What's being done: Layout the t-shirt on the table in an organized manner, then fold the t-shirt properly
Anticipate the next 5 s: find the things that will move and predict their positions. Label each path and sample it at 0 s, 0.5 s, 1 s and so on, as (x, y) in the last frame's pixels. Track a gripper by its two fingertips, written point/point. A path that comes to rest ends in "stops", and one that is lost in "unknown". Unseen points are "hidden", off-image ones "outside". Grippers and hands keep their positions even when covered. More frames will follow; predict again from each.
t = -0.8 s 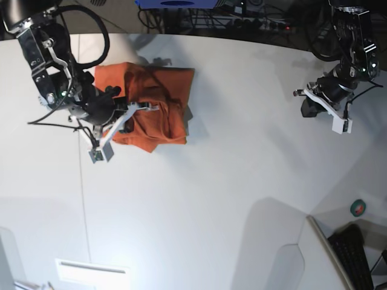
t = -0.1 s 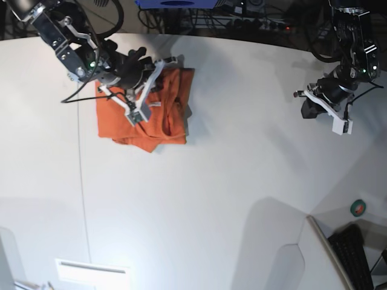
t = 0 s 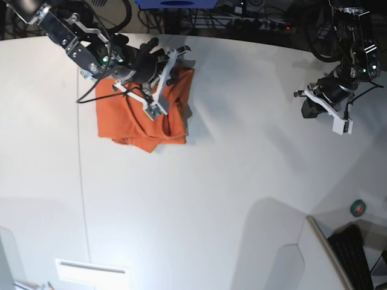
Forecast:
orange t-shirt: (145, 105) (145, 105) (146, 104) (148, 104) (148, 104) (148, 104) (148, 104) (149, 103) (169, 92) (156, 92) (155, 92)
robot's left gripper: (305, 116)/(305, 116) (305, 116)/(305, 116) (305, 116)/(304, 116) (288, 113)/(288, 113) (230, 131)/(208, 124) (198, 115)/(177, 112) (192, 114)/(174, 113) (185, 111)/(182, 111) (179, 123)/(178, 119) (146, 127)/(146, 123) (149, 125)/(149, 121)
robot's right gripper: (174, 84)/(174, 84) (147, 129)/(147, 129) (185, 131)/(185, 131) (144, 161)/(144, 161) (95, 151)/(95, 151) (58, 151)/(58, 151) (32, 150)/(32, 150) (33, 148)/(33, 148) (34, 141)/(34, 141) (30, 127)/(30, 127) (27, 126)/(27, 126)

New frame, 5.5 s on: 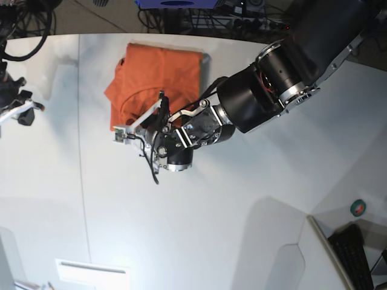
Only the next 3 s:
robot's left gripper: (150, 124)/(151, 121) (154, 129)/(155, 125) (147, 140)/(148, 124) (144, 176)/(144, 176) (250, 99)/(250, 99) outside outside
robot's right gripper: (27, 126)/(27, 126) (28, 126)/(28, 126) (29, 126)/(29, 126) (23, 127)/(23, 127) outside outside outside

